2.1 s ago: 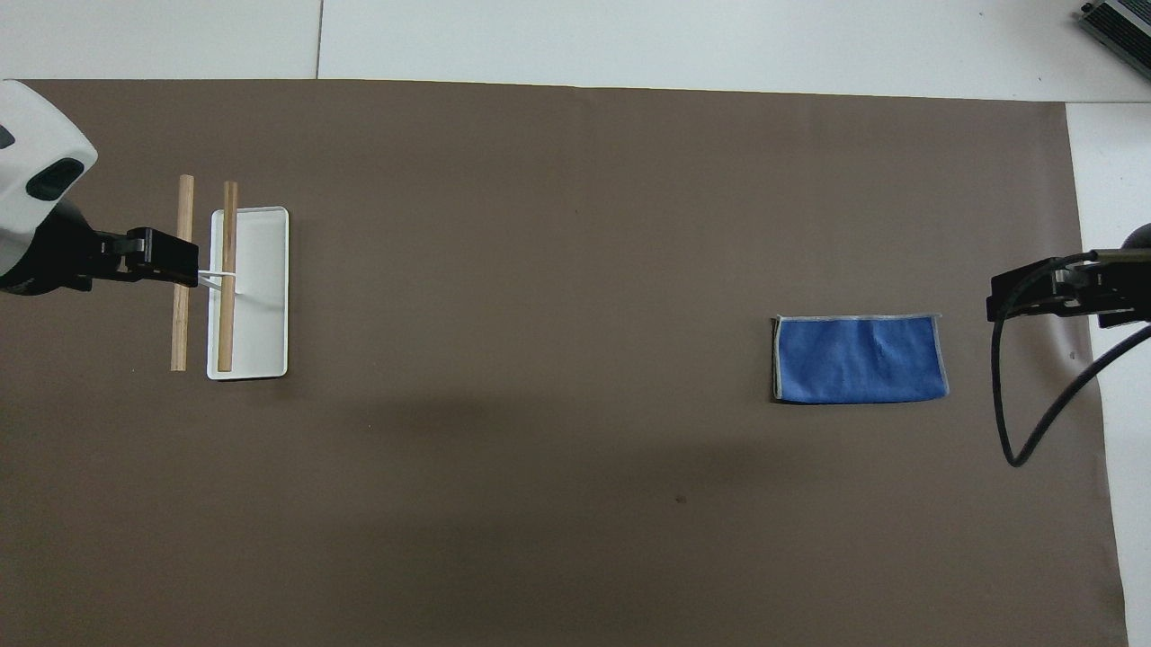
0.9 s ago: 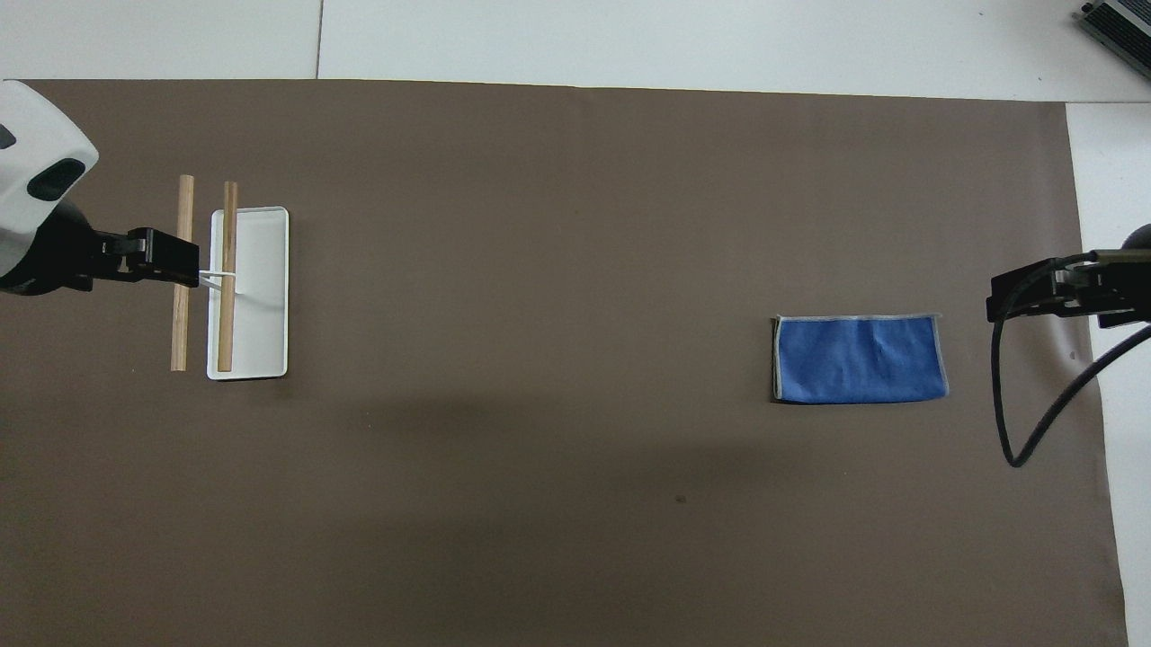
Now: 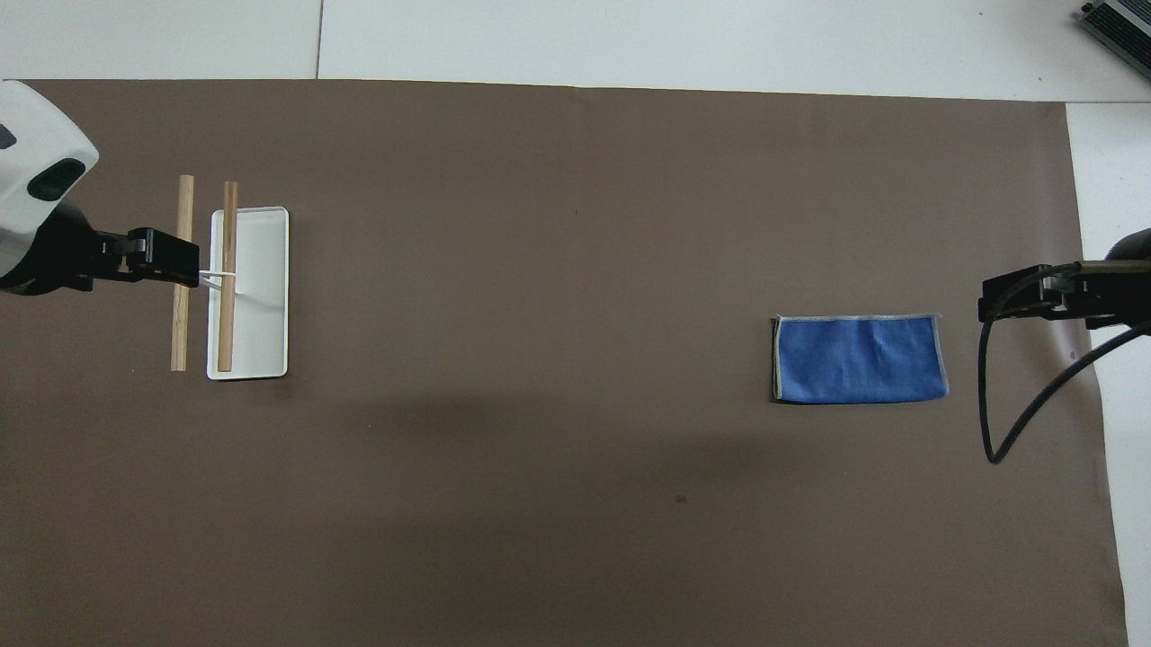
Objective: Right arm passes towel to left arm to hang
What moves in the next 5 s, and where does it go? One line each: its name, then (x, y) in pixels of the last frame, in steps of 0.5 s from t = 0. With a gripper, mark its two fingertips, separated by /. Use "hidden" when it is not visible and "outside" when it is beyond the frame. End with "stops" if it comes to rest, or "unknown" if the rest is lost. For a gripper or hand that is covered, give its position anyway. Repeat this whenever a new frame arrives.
blue towel: (860, 359) (860, 359) (860, 359) (860, 359) (860, 359) (860, 359) (860, 357) (852, 348) (824, 333) (778, 322) (687, 320)
robot's right gripper: (1084, 315)/(984, 309) (1036, 318)/(946, 315) (981, 325)/(905, 325) (951, 333)/(882, 334) (929, 338)/(866, 341) (906, 343)/(845, 348) (893, 345)/(844, 349) (873, 344)/(862, 345) (846, 322)/(836, 322) (795, 309)/(785, 309) (700, 310)/(691, 308)

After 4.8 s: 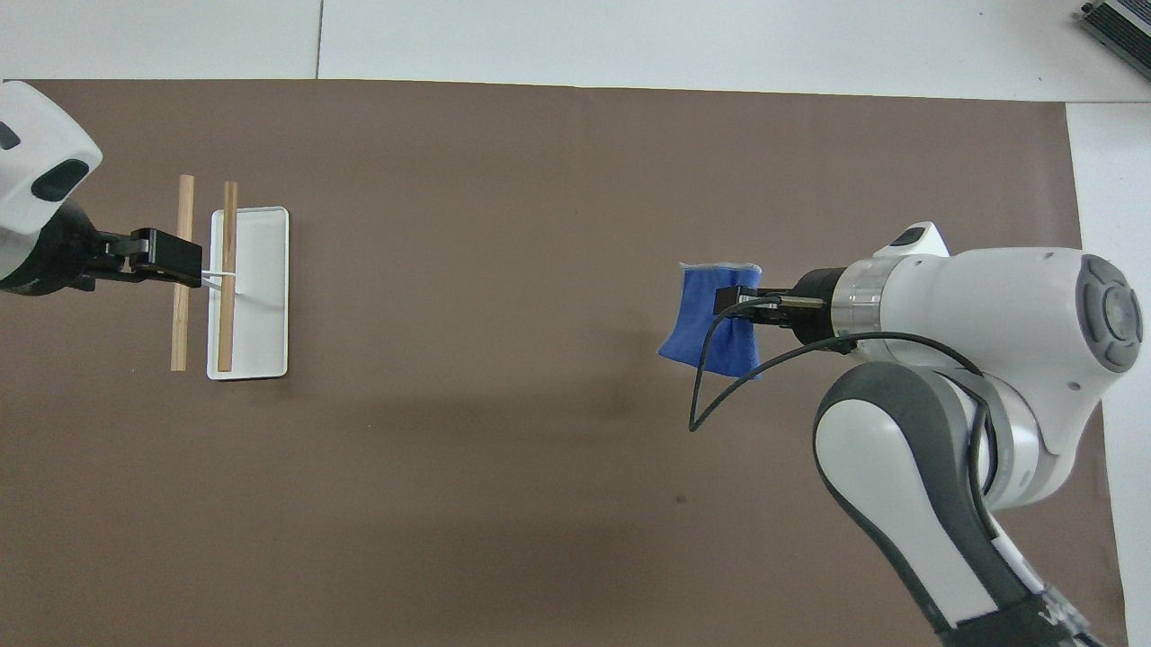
blue towel: (714, 322) (645, 318) (606, 330) (585, 340) (565, 329) (561, 318) stops
robot's left gripper: (191, 275)/(91, 279) (236, 271)/(137, 290) (297, 260)/(214, 297) (346, 251)/(294, 311) (432, 266)/(404, 335) (449, 262)/(447, 340) (501, 283)/(504, 363) (506, 284)/(514, 366) (506, 284)/(517, 367) (514, 296)/(520, 352) (516, 291)/(519, 349)
robot's right gripper: (735, 310)/(726, 308) (660, 307)/(652, 303) (618, 317)/(610, 314) (599, 326)/(590, 324) (572, 320)/(564, 318) (573, 305)/(566, 302) stops

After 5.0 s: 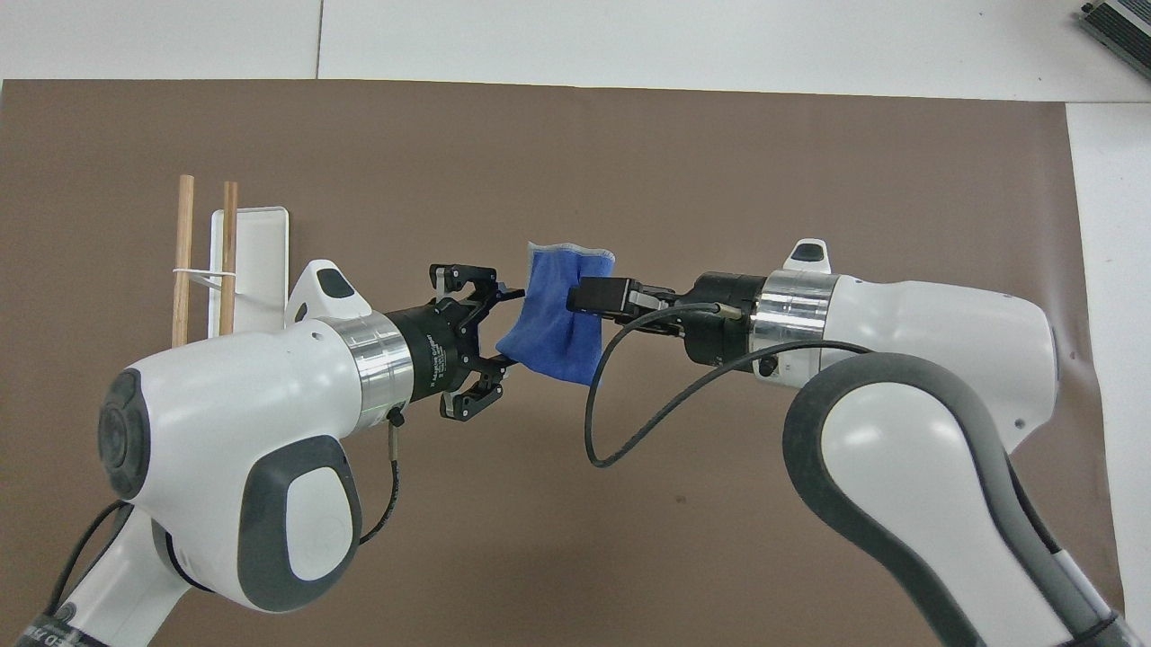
blue towel: (559, 316) (561, 316) (564, 316) (552, 324) (498, 337) (400, 305) (279, 266) (231, 268) (200, 267) (179, 265) (176, 265)
robot's left gripper: (516, 291)/(519, 349) (529, 304)/(524, 343) (523, 314)/(519, 324) (508, 309)/(507, 311) (501, 305)/(500, 307) (381, 253)/(380, 255) (228, 230)/(228, 232) (142, 236)/(143, 239) (85, 240)/(85, 242) (65, 232)/(66, 234) (65, 227)/(66, 229)
robot's right gripper: (572, 302)/(565, 299) (572, 302)/(565, 299) (572, 302)/(565, 299) (575, 303)/(563, 298) (627, 307)/(578, 302) (721, 307)/(661, 311) (821, 292)/(752, 303) (874, 279)/(800, 304) (929, 262)/(848, 282) (957, 269)/(869, 278) (972, 266)/(881, 274)

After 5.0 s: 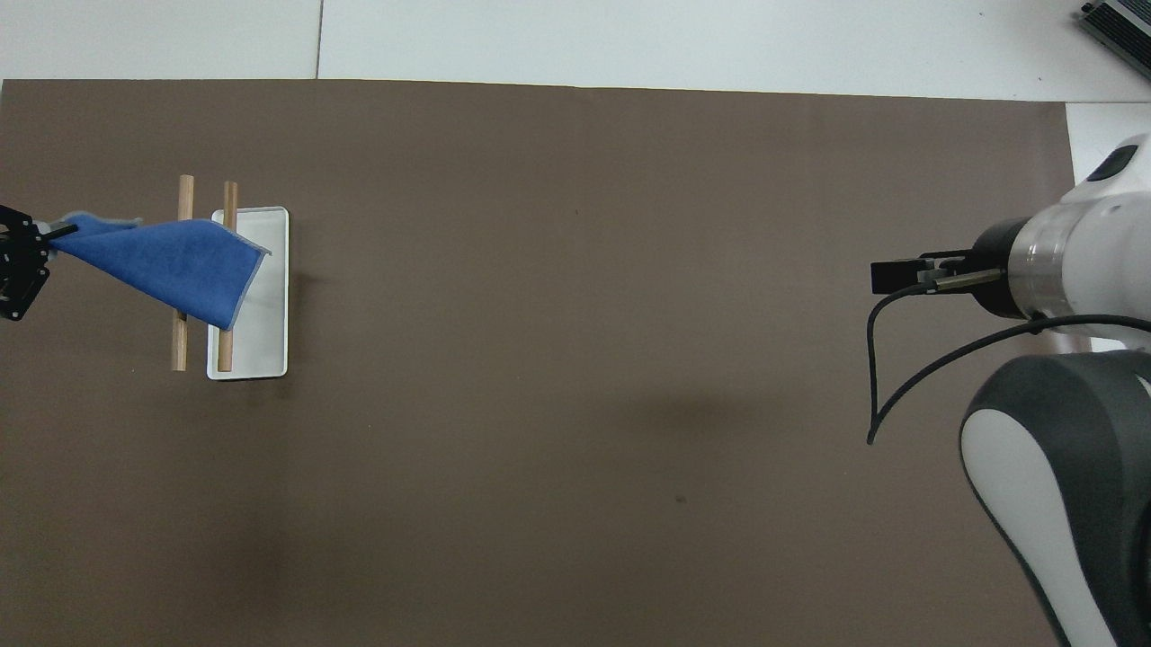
blue towel: (174, 264) (189, 276) (200, 285) (210, 290) (215, 295) (216, 300) stops
robot's left gripper: (64, 226)/(65, 228) (80, 247)/(80, 249) (106, 282)/(107, 284) (132, 314)/(132, 316) (156, 327)/(156, 329) (149, 343)/(149, 344) (156, 346)/(155, 348) (155, 345)/(154, 347) (156, 328)/(134, 357) (115, 302)/(86, 329) (55, 288)/(10, 308)
robot's right gripper: (971, 266)/(880, 275) (996, 262)/(904, 269) (1034, 273)/(942, 275) (1037, 287)/(945, 287) (1053, 303)/(958, 290) (1058, 296)/(962, 283) (1087, 313)/(991, 301) stops

